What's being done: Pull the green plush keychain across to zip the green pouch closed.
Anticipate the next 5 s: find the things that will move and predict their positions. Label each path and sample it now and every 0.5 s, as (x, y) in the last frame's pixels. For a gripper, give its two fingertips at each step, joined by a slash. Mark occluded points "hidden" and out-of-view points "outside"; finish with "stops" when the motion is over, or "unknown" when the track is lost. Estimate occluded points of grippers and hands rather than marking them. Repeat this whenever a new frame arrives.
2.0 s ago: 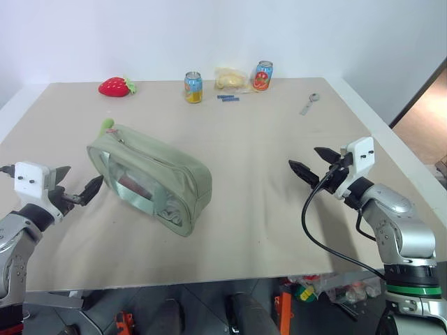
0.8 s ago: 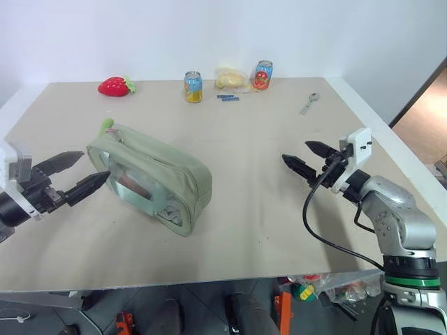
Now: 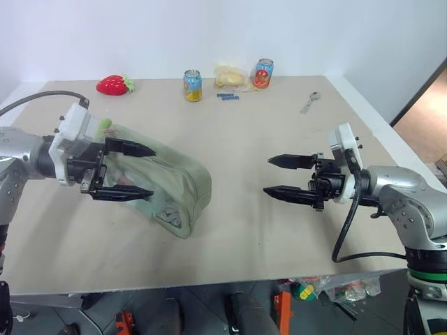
green pouch with clear window: (150, 179) (152, 180) (173, 180) (213, 170) (258, 166) (257, 171) (259, 174) (259, 173) (257, 173) (251, 170) (244, 162)
green plush ring keychain: (105, 129) (104, 128) (115, 132) (156, 133) (195, 137) (193, 144) (197, 144) (196, 144) (199, 138) (192, 140) (184, 140)
left gripper: (156, 154)/(154, 193) (166, 175)/(162, 189) (186, 170)/(189, 180) (240, 147)/(242, 154) (284, 141)/(287, 149) (262, 141)/(277, 163) (212, 135)/(227, 163) (182, 124)/(201, 152) (173, 116)/(194, 143) (157, 133)/(175, 151) (161, 140)/(180, 155)
right gripper: (267, 161)/(263, 189) (267, 160)/(260, 188) (269, 155)/(259, 184) (290, 132)/(276, 160) (291, 135)/(275, 161) (287, 138)/(273, 166) (303, 145)/(286, 173) (313, 157)/(292, 180) (313, 166)/(302, 175) (302, 158)/(295, 165) (292, 142)/(286, 149)

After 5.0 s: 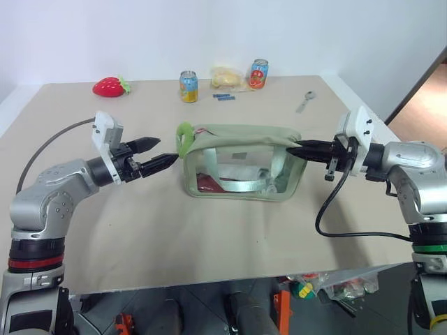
green plush ring keychain: (184, 140) (182, 140) (182, 139) (183, 120) (228, 119) (223, 126) (221, 128) (221, 128) (221, 128) (226, 127) (226, 129)
left gripper: (161, 140)/(180, 155) (163, 138)/(180, 144) (186, 138)/(188, 140) (182, 117)/(184, 119) (226, 116)/(228, 119) (206, 122)/(214, 141) (182, 141)/(196, 165) (184, 147)/(189, 153) (186, 148)/(189, 152) (191, 148)/(194, 152) (191, 148)/(195, 152)
right gripper: (292, 142)/(286, 149) (289, 142)/(283, 149) (288, 143)/(281, 151) (288, 143)/(281, 151) (288, 144)/(281, 152) (286, 143)/(279, 151) (286, 143)/(279, 151) (286, 145)/(279, 153) (285, 112)/(273, 148) (227, 100)/(217, 137) (221, 118)/(215, 137)

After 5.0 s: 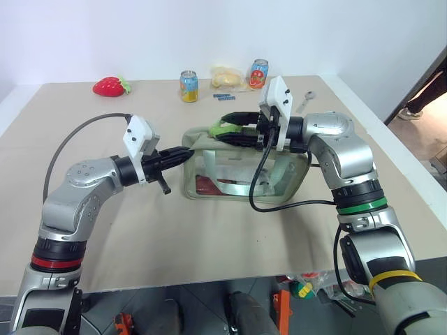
green pouch with clear window: (245, 164) (245, 164) (244, 163) (245, 160) (247, 161) (246, 163) (246, 163) (246, 163) (246, 163) (246, 156) (246, 153)
green plush ring keychain: (226, 129) (230, 125) (231, 110) (245, 107) (256, 124) (254, 128) (253, 128) (249, 131) (247, 121) (279, 102) (305, 105)
left gripper: (191, 148)/(195, 152) (191, 148)/(196, 152) (190, 145)/(194, 149) (192, 137)/(196, 141) (195, 140)/(198, 143) (192, 144)/(196, 147) (193, 144)/(196, 147) (193, 144)/(196, 147) (193, 144)/(196, 147) (193, 135)/(197, 138) (191, 132)/(194, 134)
right gripper: (221, 118)/(215, 137) (223, 127)/(220, 133) (231, 105)/(228, 111) (256, 103)/(254, 107) (277, 91)/(275, 96) (277, 87)/(265, 106) (268, 109)/(251, 128) (258, 121)/(251, 127) (257, 105)/(250, 112) (292, 85)/(285, 92) (318, 91)/(311, 96)

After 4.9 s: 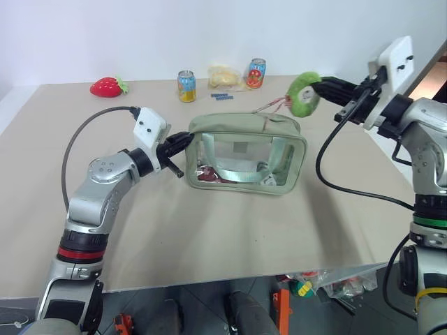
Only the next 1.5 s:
green plush ring keychain: (304, 94) (308, 148) (309, 168) (309, 176)
left gripper: (191, 132)/(194, 135) (191, 130)/(195, 132) (188, 134)/(197, 139) (186, 138)/(201, 148)
right gripper: (318, 79)/(311, 84) (317, 139)/(311, 143) (312, 150)/(304, 155) (321, 133)/(302, 140)

